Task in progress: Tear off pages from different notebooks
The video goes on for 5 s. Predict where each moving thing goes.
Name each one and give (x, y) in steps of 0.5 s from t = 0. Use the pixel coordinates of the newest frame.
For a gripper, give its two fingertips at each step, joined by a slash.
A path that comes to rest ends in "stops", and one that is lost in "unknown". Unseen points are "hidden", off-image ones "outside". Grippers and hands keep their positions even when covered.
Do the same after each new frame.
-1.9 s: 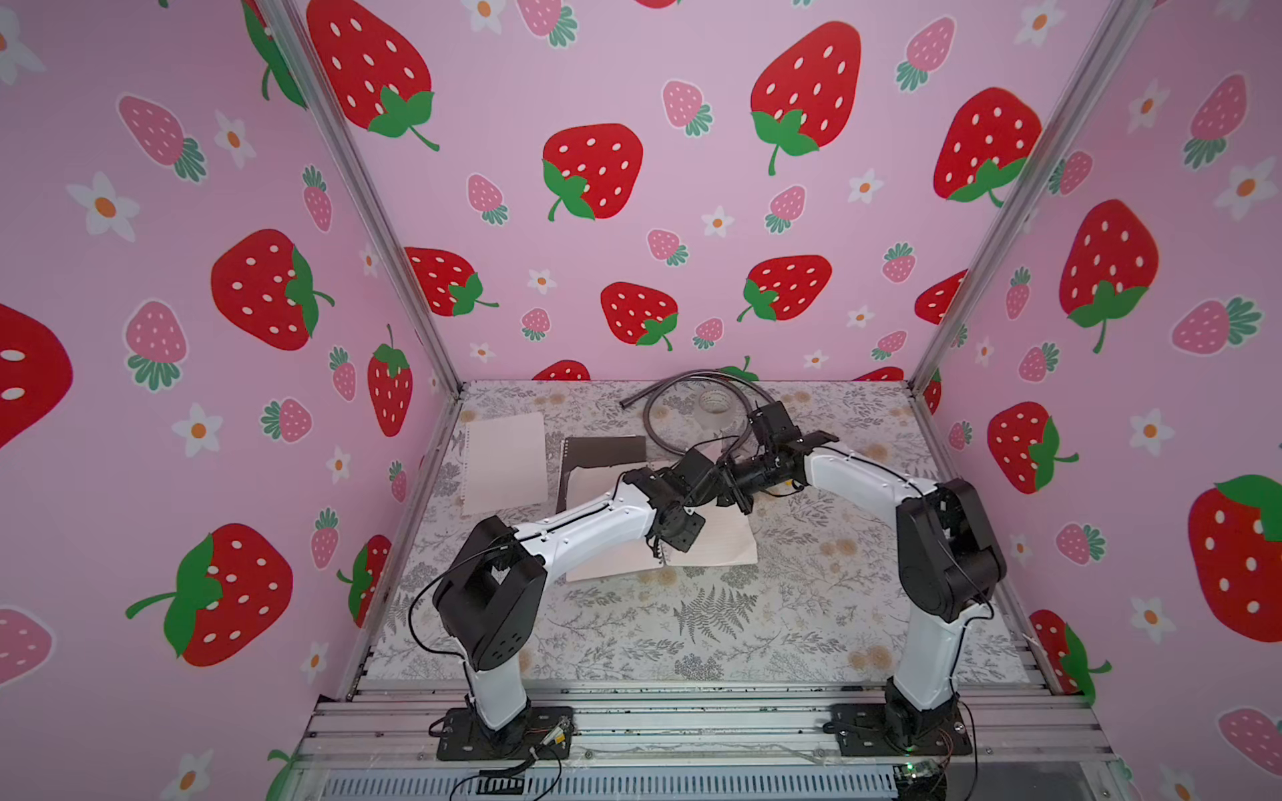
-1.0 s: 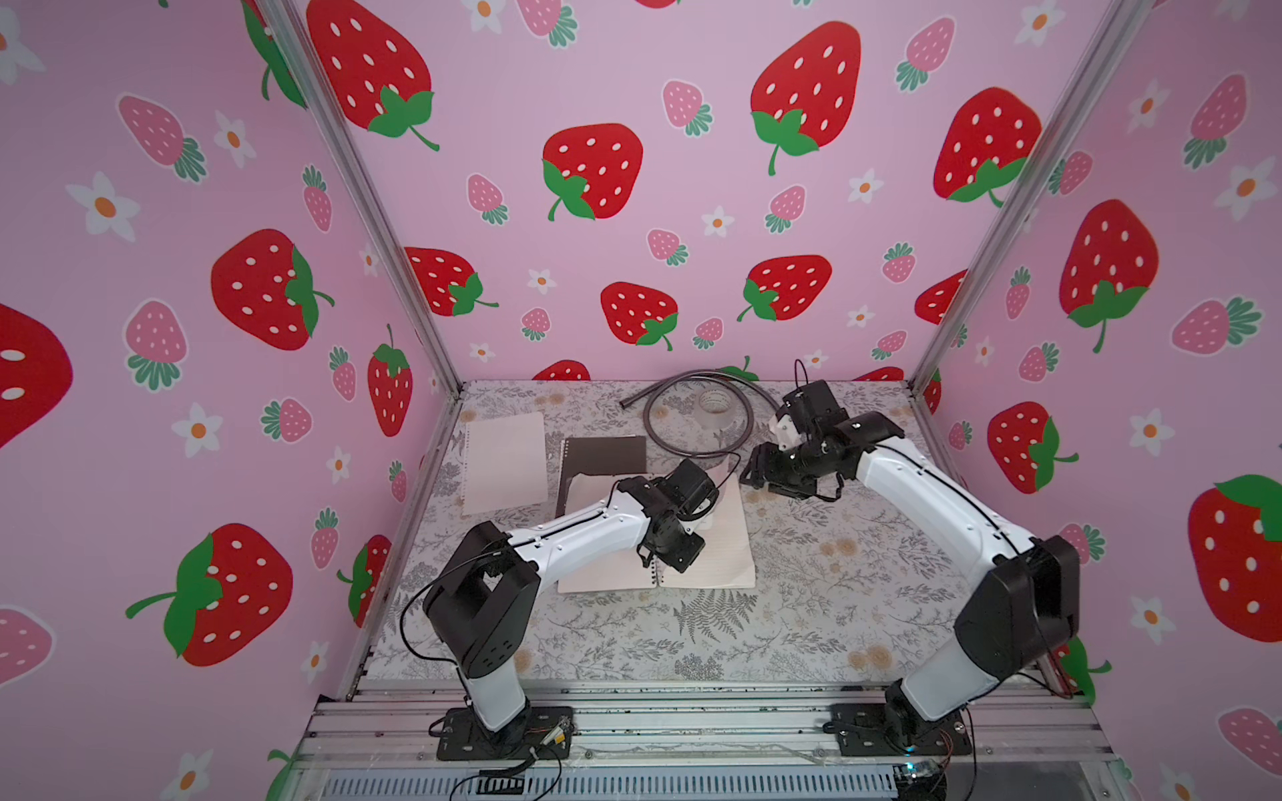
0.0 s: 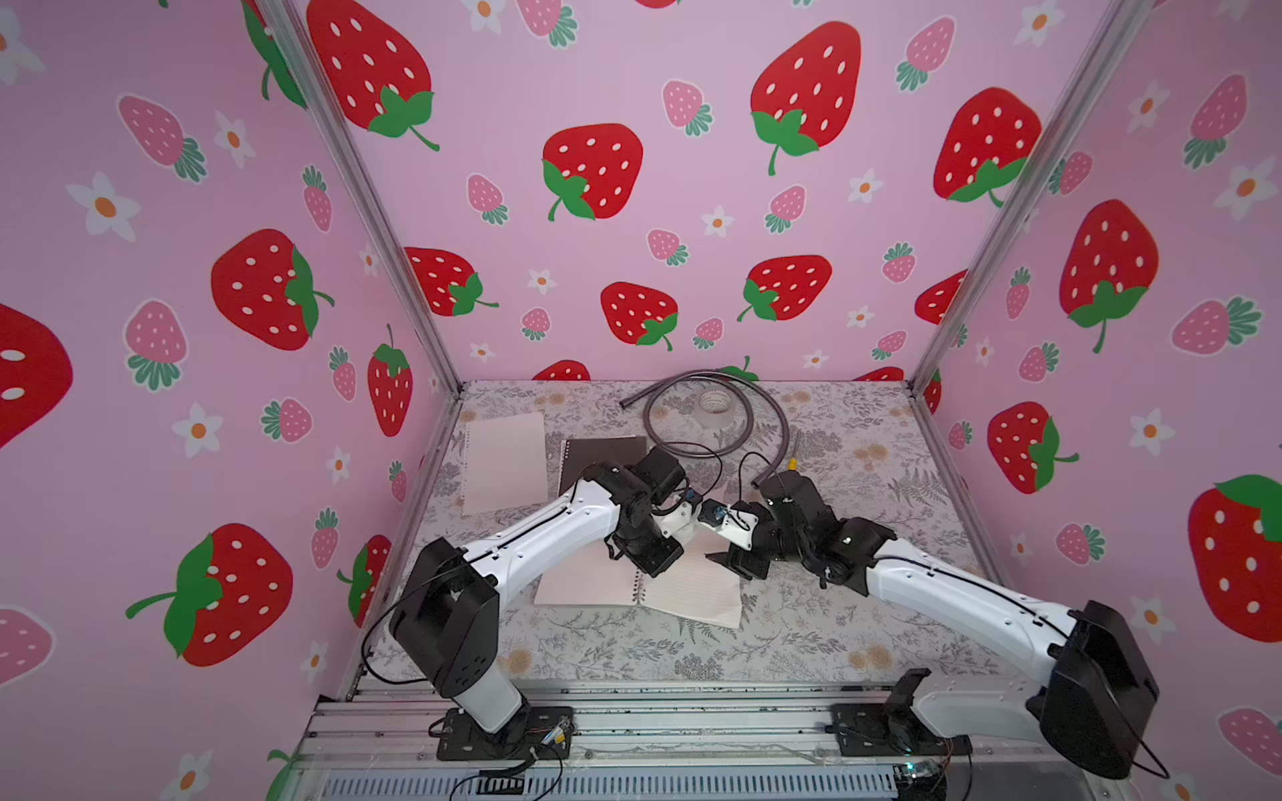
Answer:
cream notebook page: (693, 561) (690, 568) (684, 578) (689, 575) (690, 574) (693, 569) (693, 573) (693, 571) (691, 563) (693, 557) (717, 515)
robot's left gripper: (664, 569)/(664, 570) (660, 576)/(661, 577) (654, 582)/(654, 583) (658, 576)/(659, 577) (658, 576)/(659, 577) (630, 559)/(633, 561) (609, 588)/(610, 588) (605, 589)/(606, 590) (606, 587)/(607, 588) (608, 587)/(609, 587) (619, 576)/(620, 577)
robot's right gripper: (707, 557)/(716, 525) (690, 538)/(696, 506) (689, 544)/(689, 544) (679, 573)/(682, 543) (673, 557)/(673, 557) (675, 561)/(675, 561) (664, 571)/(664, 571) (656, 554)/(656, 554) (677, 540)/(677, 540) (716, 520)/(716, 520) (723, 456)/(723, 456)

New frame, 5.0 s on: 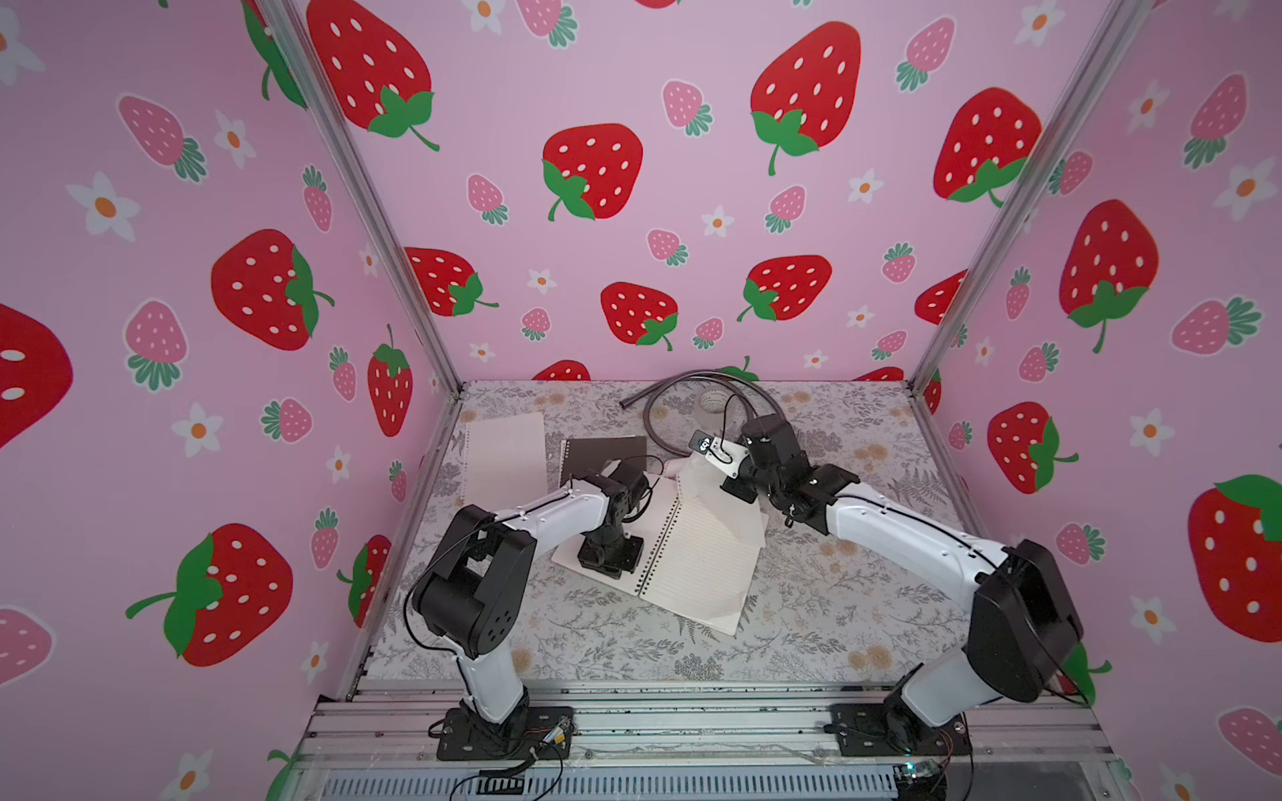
cream notebook page: (717, 515) (723, 499) (713, 453) (713, 453) (713, 453) (720, 442) (750, 420) (791, 384) (765, 405) (626, 482) (562, 520)
robot's left gripper: (619, 576)/(620, 577) (626, 575)/(627, 575) (630, 580)/(631, 580) (695, 517)/(696, 517) (689, 563)/(690, 564) (678, 571)/(679, 571) (678, 570)/(679, 571) (666, 567)/(667, 568) (635, 493)/(636, 493) (497, 481)/(497, 481) (504, 491)/(505, 490)
robot's right gripper: (723, 456)/(723, 456) (718, 458)/(718, 458) (711, 412)/(711, 412) (708, 416)/(708, 416) (712, 415)/(712, 415) (716, 406)/(716, 406) (759, 386)/(759, 386) (813, 337)/(813, 337) (772, 373)/(772, 373) (582, 452)/(582, 451) (559, 530)/(560, 524)

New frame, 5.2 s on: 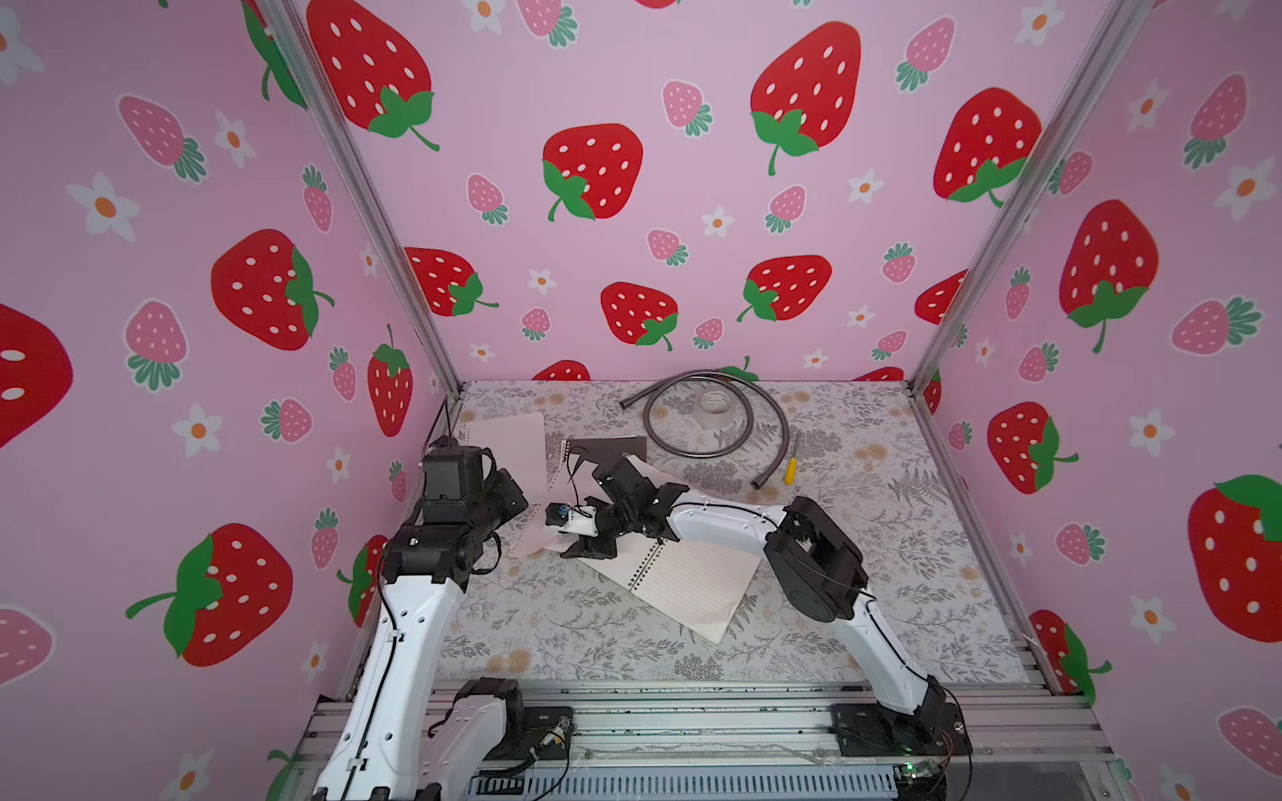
cream spiral notebook: (663, 543) (661, 543) (652, 539) (642, 535) (640, 535) (639, 535) (646, 532) (669, 526) (692, 519) stops
robot's left gripper: (505, 491)/(506, 490) (510, 498)/(511, 497) (512, 503)/(513, 503) (512, 504)/(513, 503) (519, 508)/(520, 507) (546, 548)/(547, 547) (540, 553)/(541, 552) (501, 556)/(502, 555) (552, 507)/(553, 507) (649, 531)/(650, 531) (626, 543)/(627, 543)
robot's right gripper: (560, 557)/(558, 536) (563, 545)/(564, 525) (628, 500)/(628, 500) (603, 510)/(603, 510) (581, 514)/(581, 514) (643, 550)/(643, 550) (688, 556)/(688, 556) (721, 544)/(721, 544) (698, 519)/(698, 519) (706, 513)/(706, 513) (718, 529)/(718, 529)

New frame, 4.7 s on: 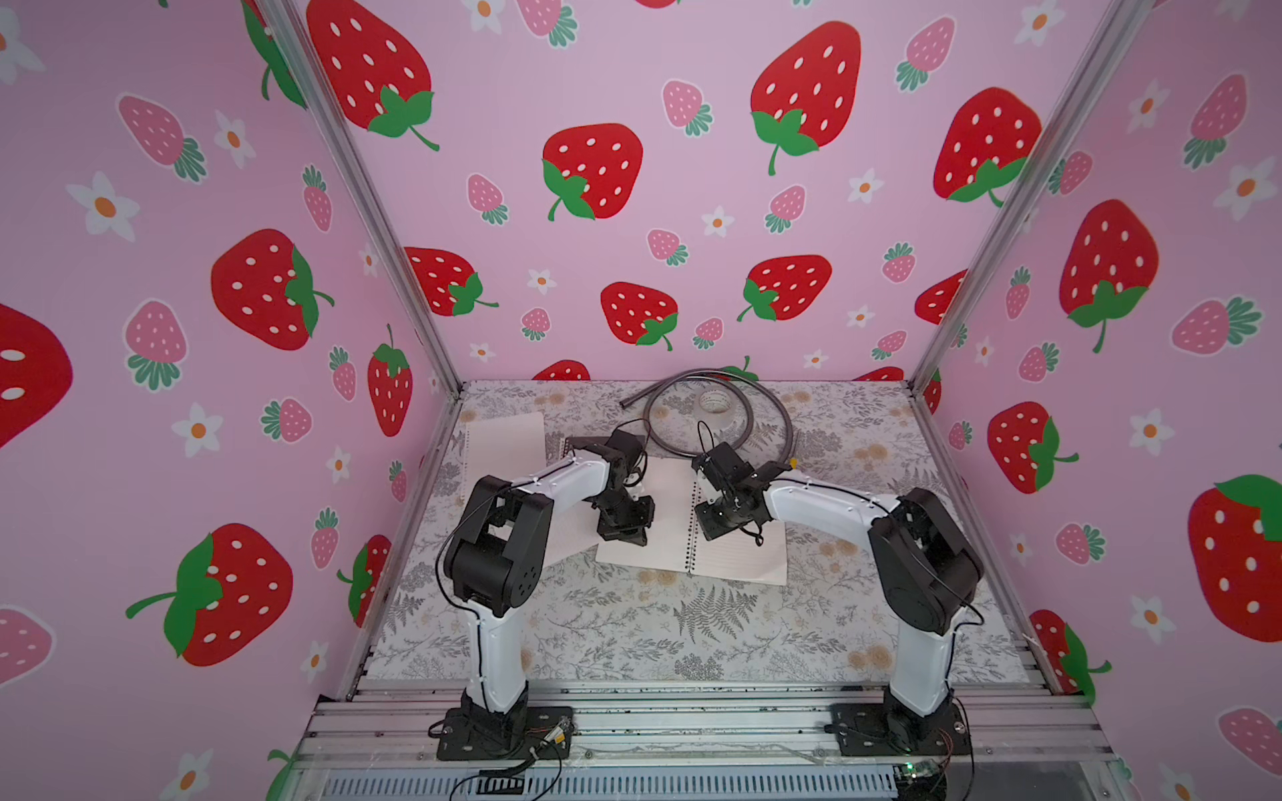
cream spiral notebook: (693, 519) (687, 513) (685, 513) (684, 513) (682, 513) (681, 513) (695, 513) (707, 508) (712, 510) (726, 517) (721, 523)
cream notebook page: (559, 525) (541, 519) (519, 499) (512, 499) stops
robot's left gripper: (646, 543)/(647, 543) (610, 520)/(611, 520) (556, 496)/(557, 496) (602, 499)/(620, 493) (591, 551)/(620, 538) (573, 546)/(602, 529) (600, 536)/(605, 532) (614, 527)/(615, 527) (639, 468)/(640, 468) (695, 518)/(696, 518) (702, 545)/(729, 544)
robot's right gripper: (715, 524)/(715, 524) (719, 533)/(719, 533) (720, 536)/(720, 536) (718, 540)/(718, 540) (713, 540)/(713, 540) (713, 541)/(713, 541) (714, 541)/(714, 541) (717, 538)/(717, 538) (778, 511)/(778, 511) (795, 526)/(795, 526) (810, 518)/(810, 518)

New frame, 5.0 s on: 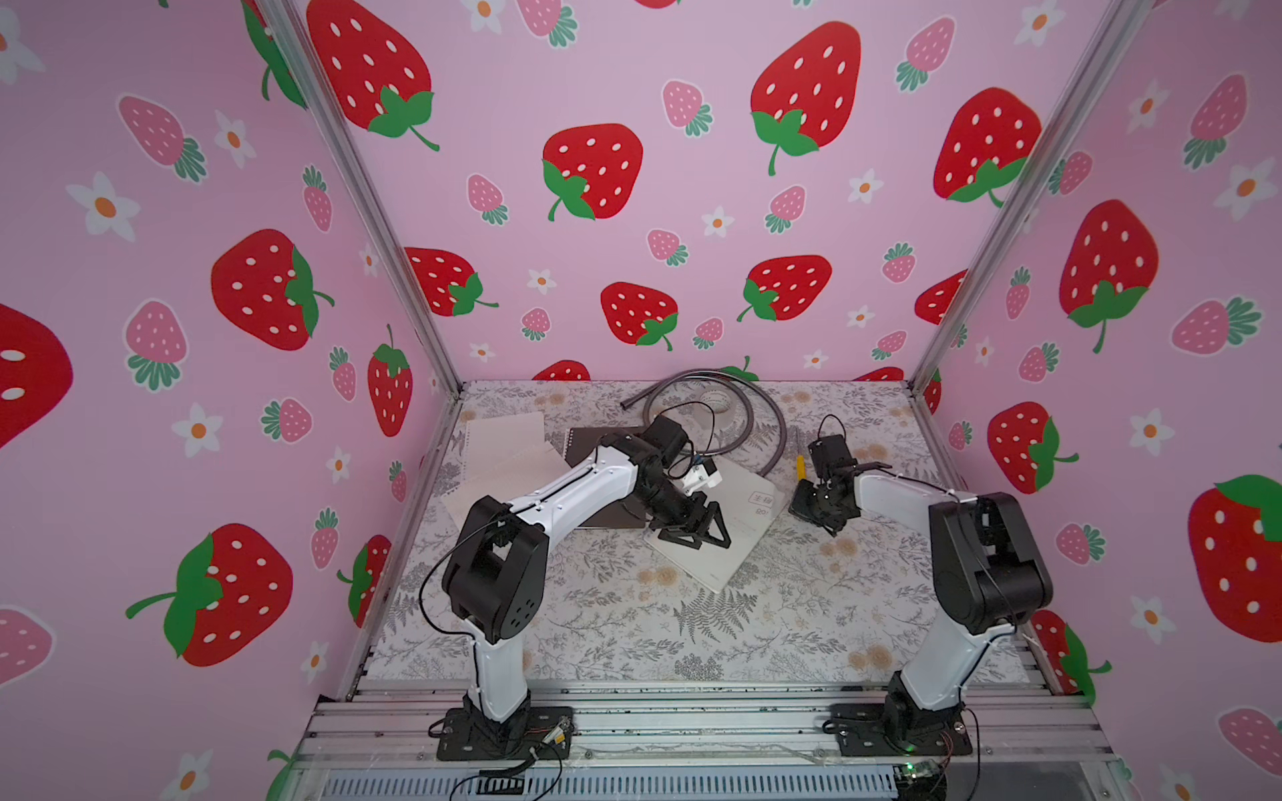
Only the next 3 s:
cream spiral notebook: (721, 523) (697, 525) (673, 527) stops
robot's left gripper: (702, 545)/(729, 544) (657, 515)/(679, 507) (631, 516)/(657, 507) (455, 494)/(510, 469) (452, 530)/(500, 513) (496, 501)/(544, 492) (499, 498)/(546, 489)
robot's right gripper: (810, 518)/(810, 518) (760, 497)/(760, 497) (726, 478)/(729, 479) (838, 423)/(858, 427) (850, 474)/(898, 480) (853, 492)/(898, 502) (848, 489)/(894, 498)

